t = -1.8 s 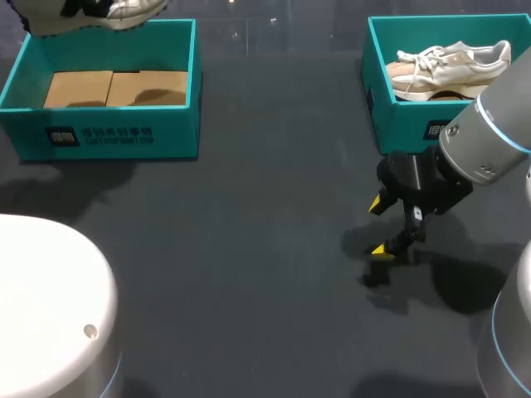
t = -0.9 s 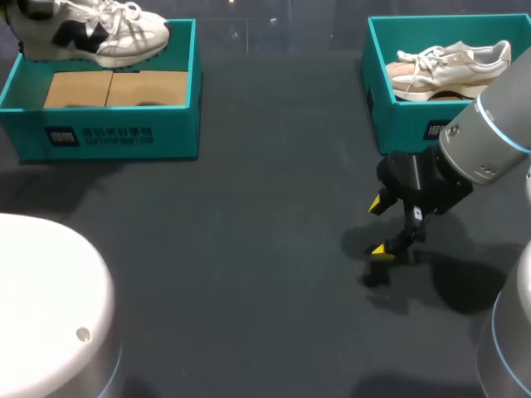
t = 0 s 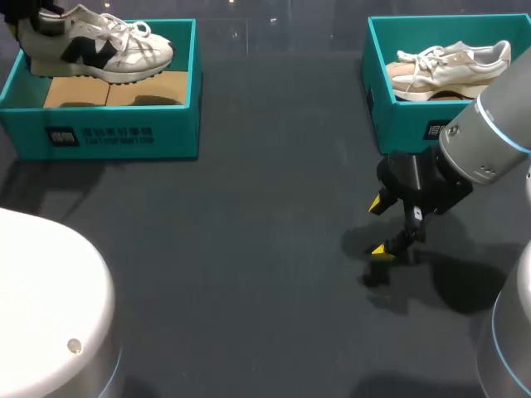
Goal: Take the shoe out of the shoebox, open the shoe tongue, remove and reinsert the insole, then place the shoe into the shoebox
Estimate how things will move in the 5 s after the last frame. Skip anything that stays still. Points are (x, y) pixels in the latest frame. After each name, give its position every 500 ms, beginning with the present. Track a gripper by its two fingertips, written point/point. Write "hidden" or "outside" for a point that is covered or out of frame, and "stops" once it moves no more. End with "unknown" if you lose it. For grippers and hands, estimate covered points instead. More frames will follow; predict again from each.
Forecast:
white sneaker with black logo: (95, 47) (102, 61) (104, 65) (106, 84) (107, 96) (108, 101) stops
robot's left gripper: (21, 36)/(16, 34) (31, 50)/(26, 47) (33, 57)/(27, 54) (36, 79)/(31, 77) (38, 97)/(34, 95) (41, 107)/(36, 105) (44, 110)/(34, 106) (49, 97)/(30, 90) (60, 90)/(22, 79) (44, 73)/outside (27, 50)/outside

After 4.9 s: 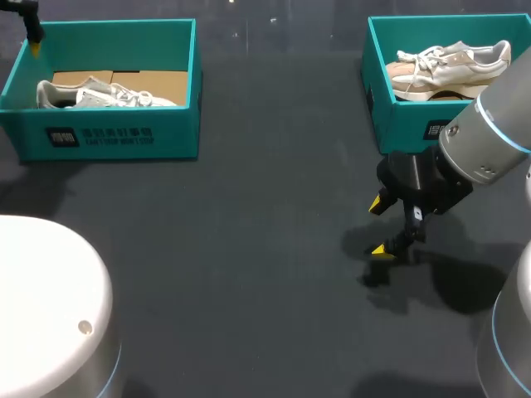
robot's left gripper: (31, 54)/outside (23, 46)/outside stops
robot's right gripper: (376, 256)/(373, 218) (377, 246)/(378, 208) (397, 162)/(414, 130) (398, 152)/(417, 121) (425, 103)/(458, 78) (428, 87)/(463, 65) (445, 66)/(488, 51) (452, 28)/(495, 19) (462, 24)/(505, 14) (470, 21)/(512, 10) (477, 25)/(519, 14)

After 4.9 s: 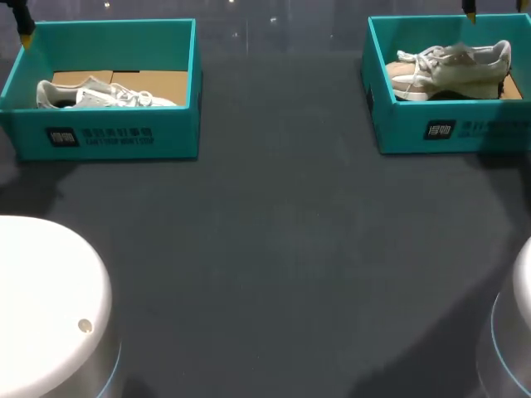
beige and white sneaker: (450, 73) (450, 73) (450, 73) (450, 73) (450, 73) (450, 73) (449, 73) (450, 67) (456, 54) (463, 40) (471, 15)
robot's right gripper: (474, 23)/(516, 12) (481, 33)/(523, 23) (488, 43)/(522, 36) (495, 54)/(523, 49) (492, 63)/(521, 59) (489, 73)/(517, 70) (490, 79)/(512, 77) (500, 75)/(507, 74) (513, 57)/(520, 56) (528, 37)/outside outside

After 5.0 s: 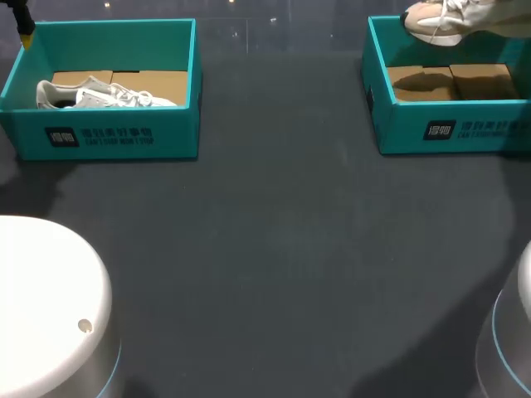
beige and white sneaker: (471, 15) (475, 2) (450, 5) (412, 26) (384, 59) (380, 72) (364, 94) (342, 113) (323, 141) (291, 175) (285, 187)
robot's right gripper: outside outside outside (491, 21)/(501, 20) (461, 68)/(472, 67) (463, 72)/(474, 71) (449, 94)/(460, 94) (420, 123)/(431, 123) (416, 136)/(427, 136) (367, 181)/(377, 181) (368, 186)/(378, 186)

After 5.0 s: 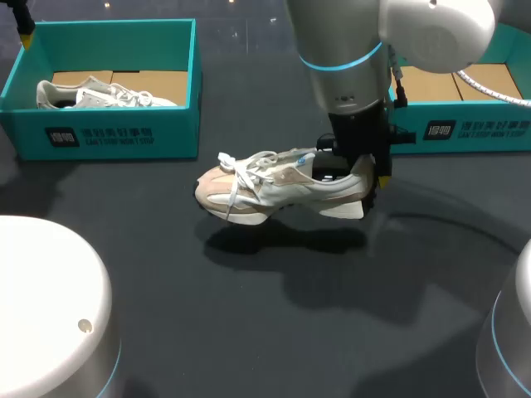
beige and white sneaker: (285, 187) (271, 216) (270, 230) (267, 246) (265, 250) stops
robot's right gripper: (368, 186)/(378, 186) (351, 215)/(360, 214) (348, 229)/(357, 228) (344, 244)/(353, 243) (341, 250)/(350, 249) (341, 251)/(350, 250) (325, 248)/(362, 246) (318, 224)/(366, 220) (330, 219)/(375, 214) (354, 213)/(386, 199) (370, 213)/(380, 195)

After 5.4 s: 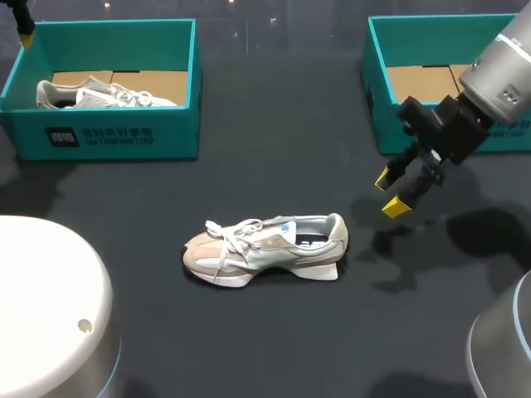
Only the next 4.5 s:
robot's right gripper: (385, 215)/(379, 191) (386, 214)/(380, 188) (401, 233)/(393, 201) (399, 239)/(390, 204) (387, 253)/(379, 216) (381, 256)/(374, 219) (369, 260)/(365, 223) (357, 266)/(356, 229) (347, 269)/(347, 230) (338, 268)/(337, 230)

